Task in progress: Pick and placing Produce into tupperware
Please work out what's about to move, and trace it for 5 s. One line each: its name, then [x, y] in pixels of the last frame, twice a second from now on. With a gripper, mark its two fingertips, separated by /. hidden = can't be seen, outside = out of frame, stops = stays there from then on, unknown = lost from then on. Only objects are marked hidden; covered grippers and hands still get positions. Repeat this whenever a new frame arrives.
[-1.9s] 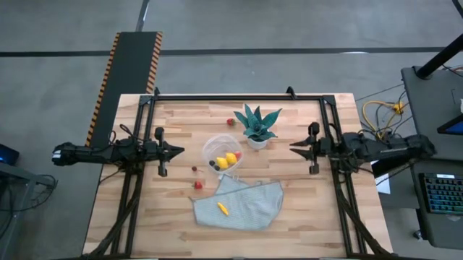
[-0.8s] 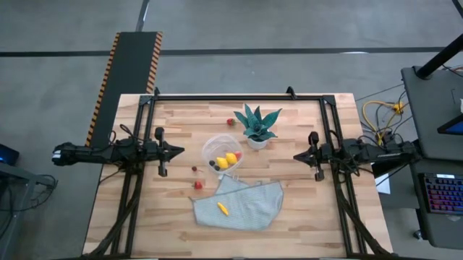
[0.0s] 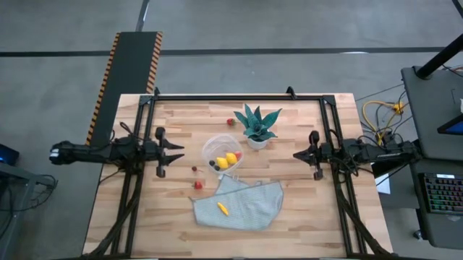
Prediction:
robot's left gripper: [184, 148]/[184, 154] [190, 150]/[190, 157] [213, 168]/[210, 174] [218, 184]/[212, 191] [223, 195]/[217, 201] [224, 201]/[218, 207] [225, 203]/[219, 209] [226, 203]/[221, 210] [227, 204]/[221, 210] [227, 204]/[222, 210] [224, 207]/[224, 208]

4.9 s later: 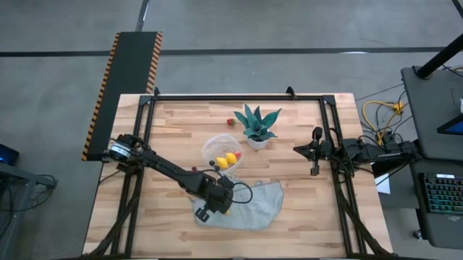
small yellow banana: [224, 209] [224, 207] [226, 179] hidden hidden hidden hidden [216, 152] stops
robot's left gripper: [225, 206]/[223, 208] [224, 206]/[224, 206] [225, 181]/[225, 182] [223, 150]/[223, 151] [218, 149]/[218, 149] [217, 151]/[217, 151] [218, 149]/[217, 152] [210, 145]/[209, 149] [200, 159]/[199, 163] [195, 163]/[194, 170] [199, 164]/[197, 173]

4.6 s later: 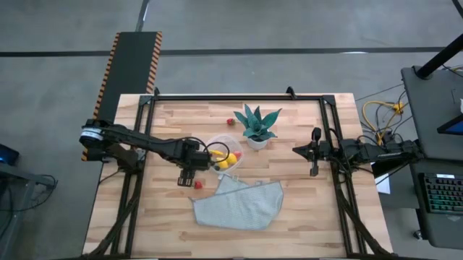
robot's left gripper: [196, 163]/[195, 171] [198, 165]/[196, 174] [198, 165]/[196, 174] [198, 165]/[196, 174] [198, 164]/[196, 173] [199, 165]/[197, 172] [199, 165]/[199, 167] [196, 163]/[195, 165] [201, 161]/[201, 163] [217, 153]/[216, 154] [212, 152]/[211, 153]

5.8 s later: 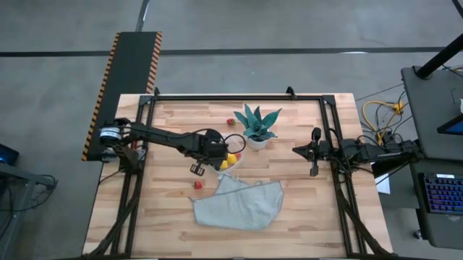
robot's left gripper: [212, 152]/[211, 154] [213, 151]/[211, 155] [202, 148]/[201, 154] [196, 167]/[194, 172] [193, 177]/[192, 182] [193, 180]/[192, 185] [194, 181]/[193, 186] [196, 181]/[194, 186] stops

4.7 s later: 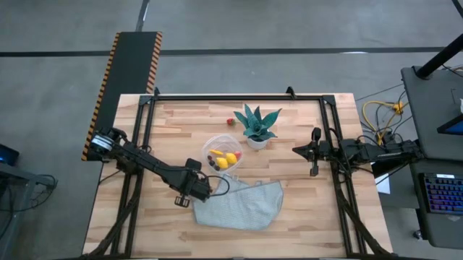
robot's left gripper: [194, 184]/[194, 184] [194, 184]/[194, 184] [193, 183]/[193, 183] [199, 184]/[199, 184] [201, 177]/[201, 177] [204, 164]/[204, 164] [208, 154]/[208, 154] [210, 148]/[210, 148] stops

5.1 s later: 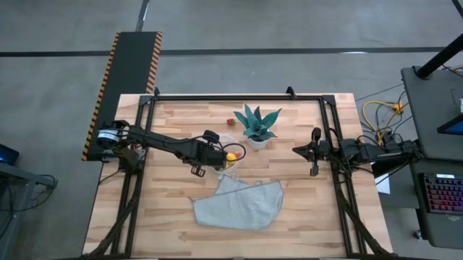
robot's left gripper: [211, 151]/[211, 151] [212, 152]/[212, 152] [213, 150]/[211, 154] [213, 137]/[212, 143] [220, 106]/[219, 112] [221, 93]/[220, 99] [230, 104]/[229, 109] [233, 110]/[231, 116] [234, 114]/[232, 119] stops

